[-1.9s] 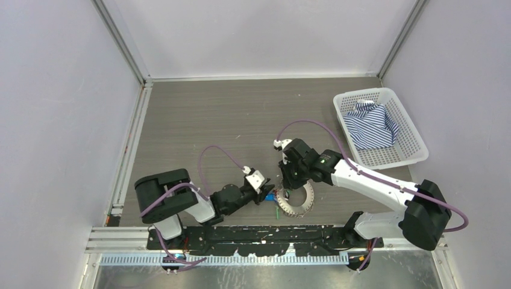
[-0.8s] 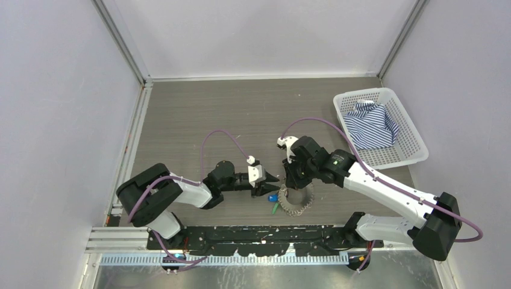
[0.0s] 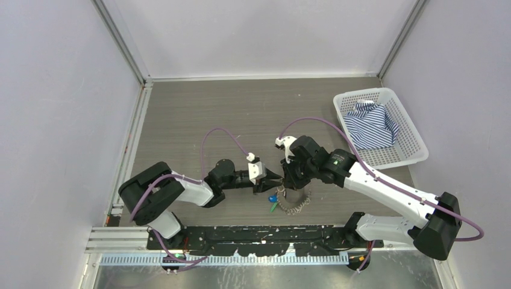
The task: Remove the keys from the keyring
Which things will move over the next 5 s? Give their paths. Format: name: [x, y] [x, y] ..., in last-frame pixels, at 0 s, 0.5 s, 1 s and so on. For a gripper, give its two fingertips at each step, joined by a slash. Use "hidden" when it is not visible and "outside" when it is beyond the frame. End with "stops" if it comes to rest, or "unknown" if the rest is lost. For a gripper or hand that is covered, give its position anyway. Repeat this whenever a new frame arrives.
large metal keyring with tagged keys: [292, 196] [292, 196] [291, 192] [289, 190] [289, 187] [290, 185] [291, 184] [291, 184] [289, 183] stops
robot's left gripper: [281, 178]/[282, 183] [282, 180]/[282, 181] [282, 178]/[282, 179] [281, 177]/[281, 178] [280, 173]/[281, 180] [282, 169]/[284, 176] [284, 170]/[285, 176] [286, 171]/[287, 175] [286, 173]/[286, 173] stops
robot's right gripper: [286, 185]/[287, 185] [286, 185]/[287, 185] [291, 183]/[292, 182] [292, 182]/[293, 182] [293, 178]/[294, 177] [291, 177]/[292, 176] [290, 177]/[292, 176] [290, 177]/[291, 177] [290, 178]/[291, 177] [295, 177]/[296, 176] [292, 172]/[293, 172]

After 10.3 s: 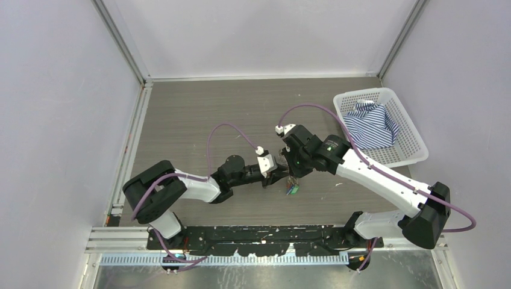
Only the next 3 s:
large metal keyring with tagged keys: [290, 171] [290, 172] [289, 171] [287, 169] [268, 161] [255, 157] [252, 157]
robot's left gripper: [288, 169]/[289, 173] [290, 169]/[290, 170] [285, 174]/[286, 174] [278, 167]/[279, 168] [247, 151]/[248, 151] [231, 155]/[242, 159] [228, 137]/[252, 144]
robot's right gripper: [292, 173]/[293, 173] [293, 174]/[294, 173] [301, 177]/[302, 177] [299, 173]/[300, 173] [301, 154]/[302, 154] [293, 154]/[305, 157] [290, 134]/[312, 138]

